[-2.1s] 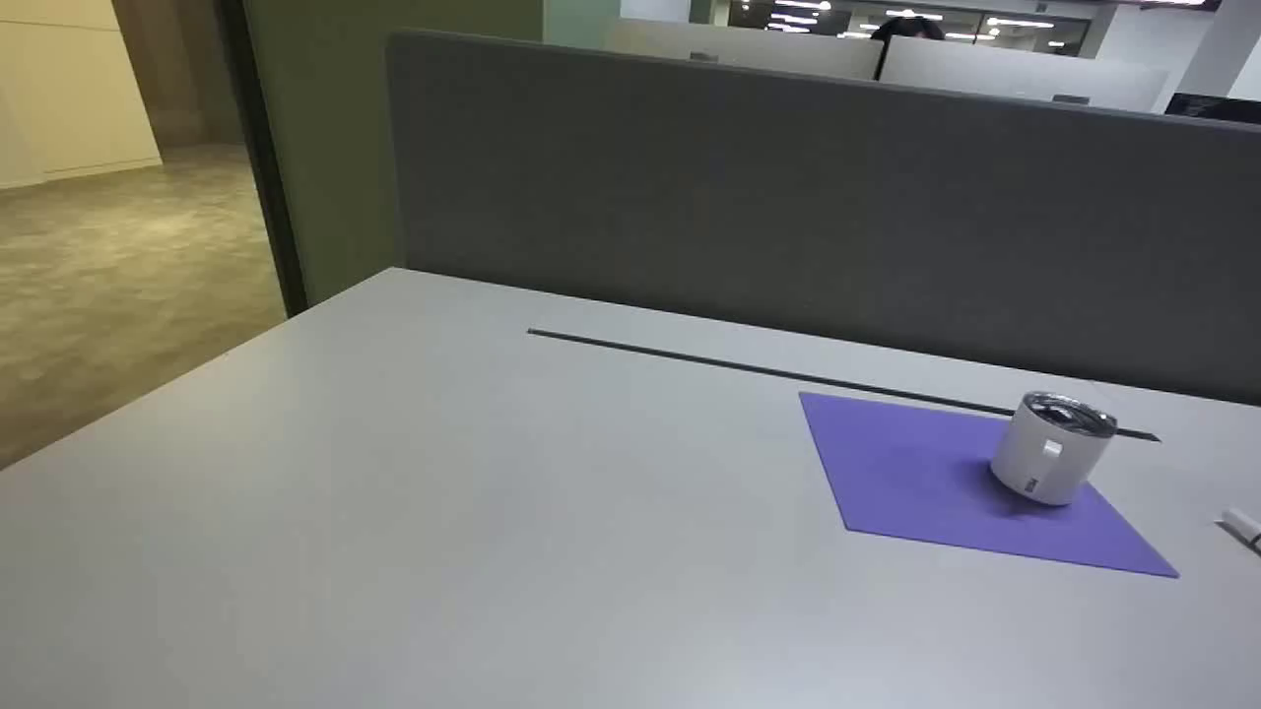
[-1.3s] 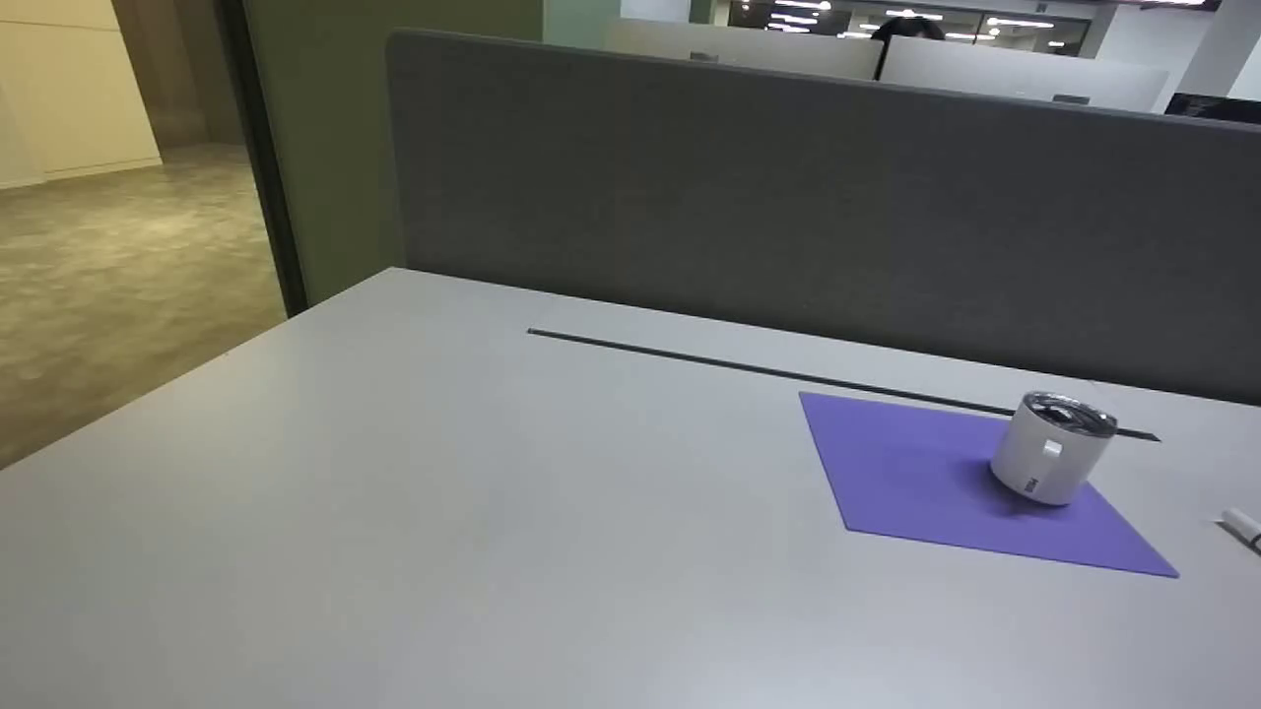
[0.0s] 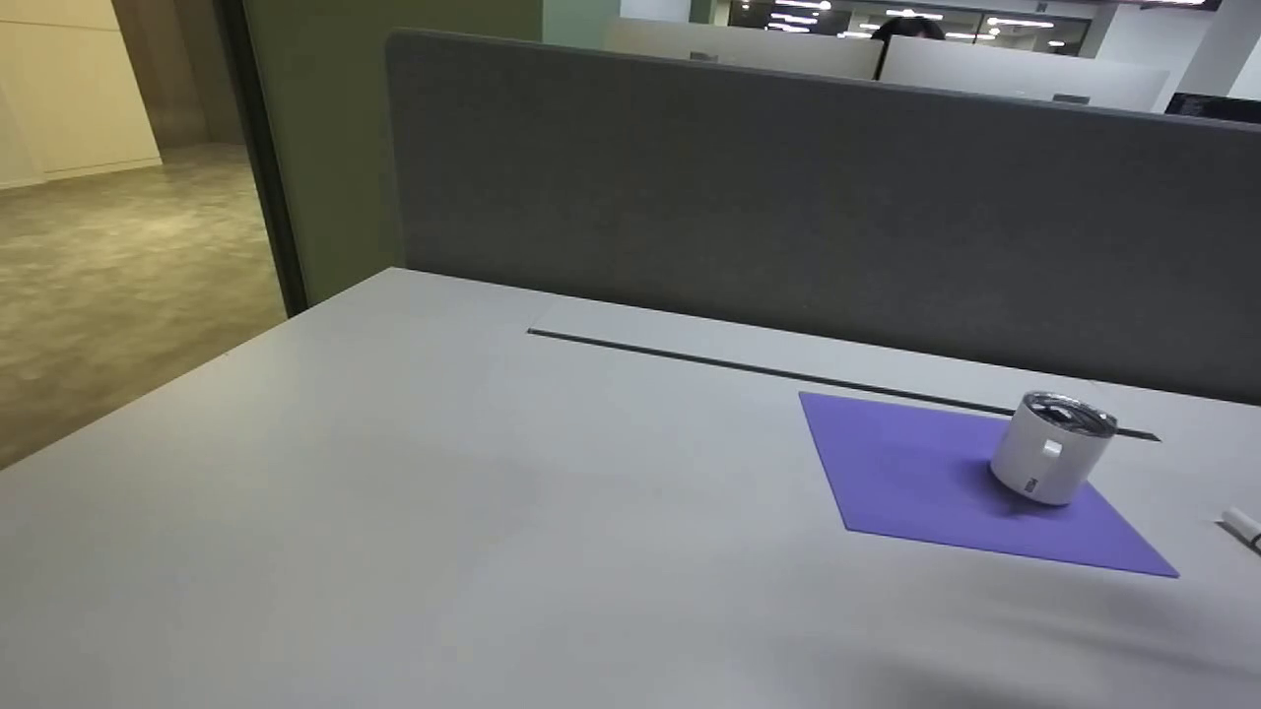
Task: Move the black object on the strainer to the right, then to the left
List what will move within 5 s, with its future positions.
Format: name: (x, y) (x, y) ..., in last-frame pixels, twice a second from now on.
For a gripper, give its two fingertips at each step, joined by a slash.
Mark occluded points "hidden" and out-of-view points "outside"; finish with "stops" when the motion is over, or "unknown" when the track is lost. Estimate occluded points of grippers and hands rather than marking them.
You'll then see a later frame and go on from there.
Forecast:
black robot gripper: outside outside (1251, 278)/(1259, 282) (1150, 332)/(1161, 338) (1107, 380)/(1119, 384) (1078, 396)/(1089, 400) (1053, 403)/(1065, 407) (1047, 410)/(1059, 414) (1047, 412)/(1059, 416) (1052, 412)/(1064, 416) (1063, 403)/(1074, 407)

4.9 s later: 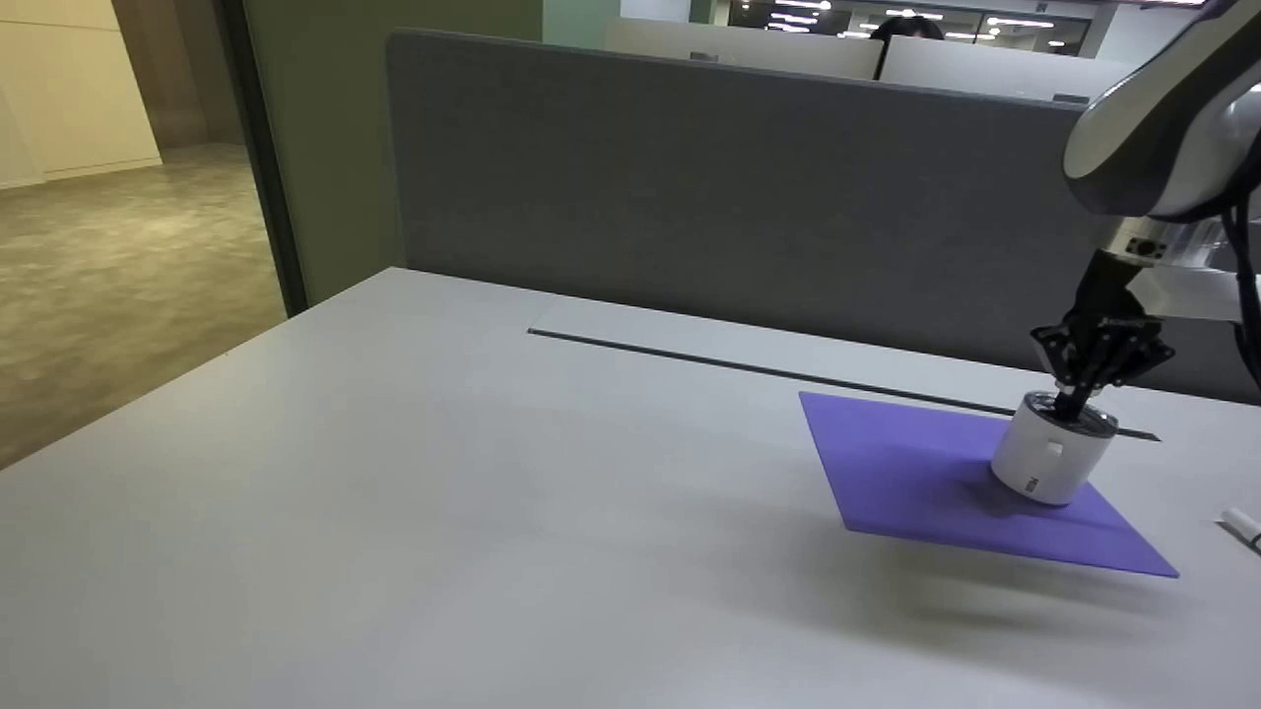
black robot gripper: (1060, 414)/(1072, 418) (1079, 335)/(1091, 339) (1132, 253)/(1146, 256) (1202, 169)/(1219, 171) (1172, 233)/(1187, 236) (1116, 334)/(1129, 338) (1096, 376)/(1108, 380) (1085, 403)/(1097, 407) (1075, 420)/(1086, 423) (1067, 420)/(1078, 423) (1062, 418)/(1074, 421)

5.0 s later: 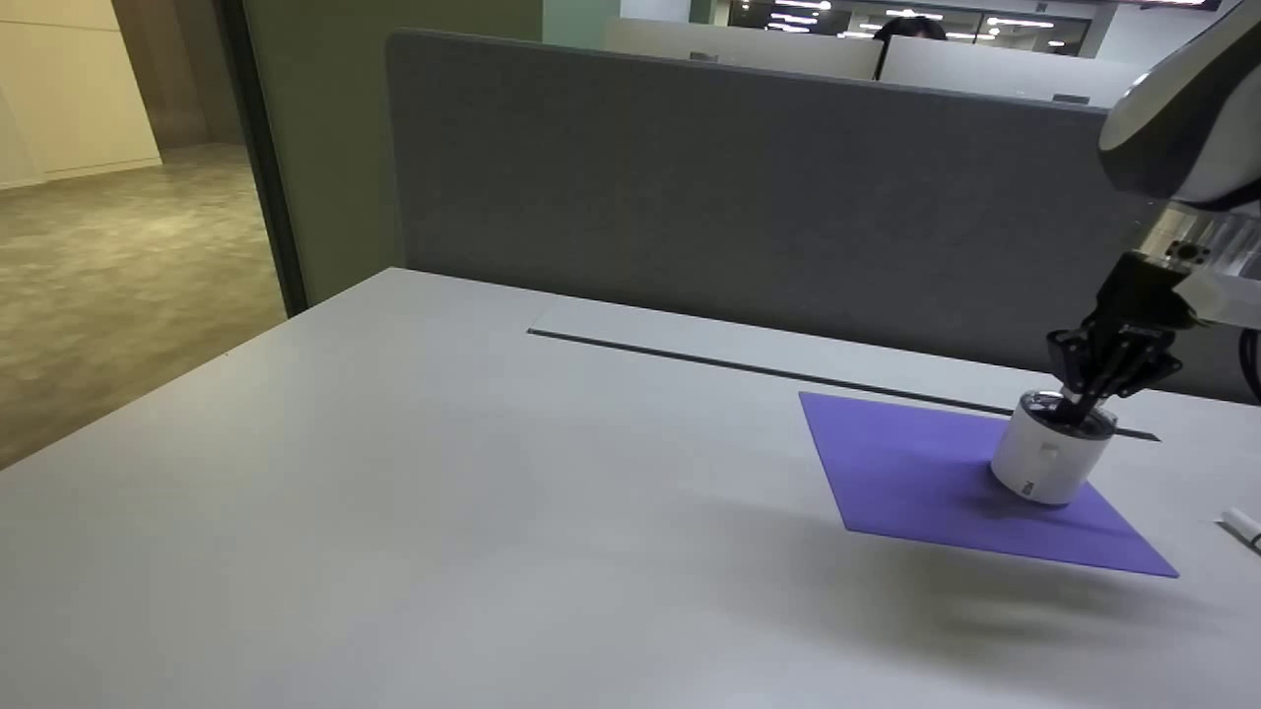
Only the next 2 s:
black robot gripper: (1062, 418)/(1074, 421) (1061, 402)/(1073, 406) (1105, 313)/(1117, 317) (1119, 285)/(1157, 287) (1133, 258)/(1197, 256)

